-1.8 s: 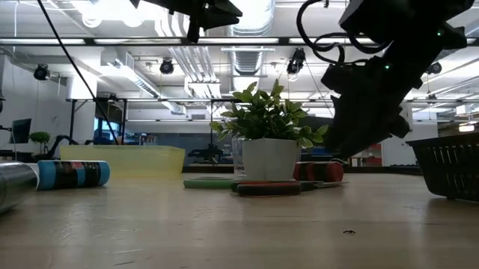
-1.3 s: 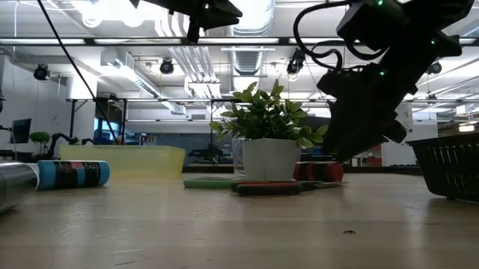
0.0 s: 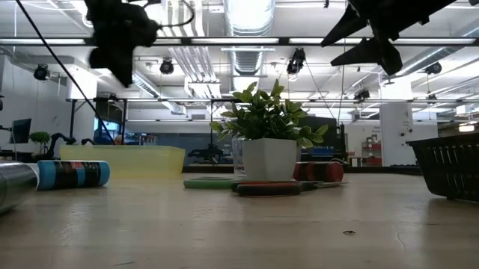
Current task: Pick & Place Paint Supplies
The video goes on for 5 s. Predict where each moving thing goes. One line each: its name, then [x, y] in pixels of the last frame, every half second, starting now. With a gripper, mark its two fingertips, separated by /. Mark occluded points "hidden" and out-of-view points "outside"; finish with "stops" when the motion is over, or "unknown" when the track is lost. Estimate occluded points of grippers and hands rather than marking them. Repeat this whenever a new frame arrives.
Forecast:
robot's left gripper: [129, 88]/[132, 84] [34, 84]/[42, 83] outside outside outside outside outside outside outside outside outside

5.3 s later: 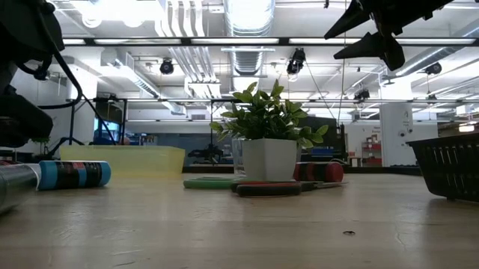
blue paint bottle with white cap: [67, 175] [87, 174] [94, 175] [82, 174] [77, 174] [78, 174] [80, 174] stops
pink scissors: [7, 169] [25, 168] [58, 122] [130, 90] [151, 93] [138, 120] [129, 142] hidden hidden hidden hidden
robot's left gripper: outside outside outside [140, 71]/[143, 69] [160, 104]/[161, 103] [155, 135]/[156, 134] [150, 146]/[152, 145] [147, 151]/[151, 147] [171, 133]/[175, 128] [211, 51]/[210, 43] outside
robot's right gripper: [325, 39]/[333, 56] [325, 40]/[334, 57] [325, 40]/[334, 57] [325, 40]/[334, 57] [325, 40]/[334, 57] [326, 41]/[334, 57] [328, 41]/[336, 57] [330, 40]/[338, 56] [330, 38]/[338, 54] [332, 33]/[339, 50] [334, 28]/[341, 45]

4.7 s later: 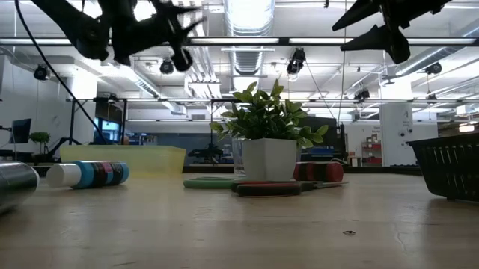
robot's left gripper: [208, 19]/[204, 10] outside [175, 76]/[173, 74] [201, 101]/[199, 100] [209, 134]/[207, 133] [203, 142]/[196, 142] [200, 154]/[189, 155] [201, 169]/[194, 170] [202, 178]/[195, 181] [206, 176]/[200, 179] [188, 192]/[181, 194]
robot's right gripper: [332, 31]/[340, 48] [333, 28]/[341, 46] [331, 18]/[337, 38] [329, 6]/[333, 28] outside/[332, 16] stops

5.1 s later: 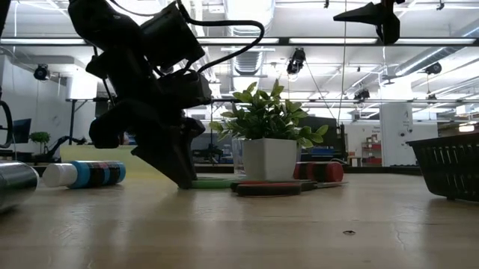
green scissors: [228, 183] [222, 182] [218, 183] [215, 183] [214, 184] [214, 184] [214, 184] [209, 153] [203, 102] [194, 67] [177, 78]
robot's left gripper: [186, 193]/[180, 195] [166, 193]/[164, 193] [148, 124]/[148, 124] [152, 130]/[141, 128] [178, 162]/[162, 161] [188, 167]/[174, 167] [186, 192]/[173, 194] [180, 200]/[179, 200] [180, 151]/[178, 150] [203, 11]/[203, 8] [192, 78]/[193, 77]

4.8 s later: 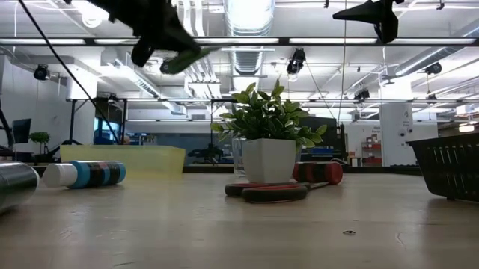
green scissors: [187, 59] [162, 105] [124, 128] [101, 141] hidden hidden hidden hidden hidden hidden hidden
robot's left gripper: [199, 49]/[200, 48] [169, 106]/[169, 106] [126, 131]/[126, 131] [108, 147]/[108, 147] [123, 129]/[129, 129] [176, 66]/[177, 56] [181, 36]/[183, 28] [180, 32]/[182, 23] stops
robot's right gripper: outside/[332, 16] outside/[332, 14] outside/[332, 16] outside/[332, 17] outside/[332, 16] outside/[340, 18] [362, 57]/[340, 67] [348, 131]/[323, 133] [331, 167]/[312, 166] [321, 167]/[306, 166] [327, 182]/[310, 181]

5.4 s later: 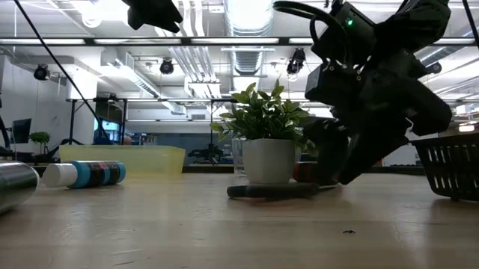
red and black scissors: [279, 191] [280, 193] [279, 194] [278, 194] [278, 194] [276, 182] [281, 172] [285, 170] stops
robot's left gripper: [179, 33]/[182, 23] [179, 33]/[182, 24] [179, 33]/[182, 24] [179, 33]/[182, 24] [179, 33]/[182, 24] [179, 33]/[182, 24] [179, 32]/[182, 23] [180, 22]/[180, 8] [178, 53]/[178, 23] [213, 108]/[217, 79] [244, 138]/[252, 122]
robot's right gripper: [339, 180]/[319, 181] [324, 171]/[305, 171] [333, 189]/[312, 188] [336, 193]/[315, 192] [336, 196]/[316, 193] [329, 195]/[327, 195] [335, 180]/[335, 180] stops

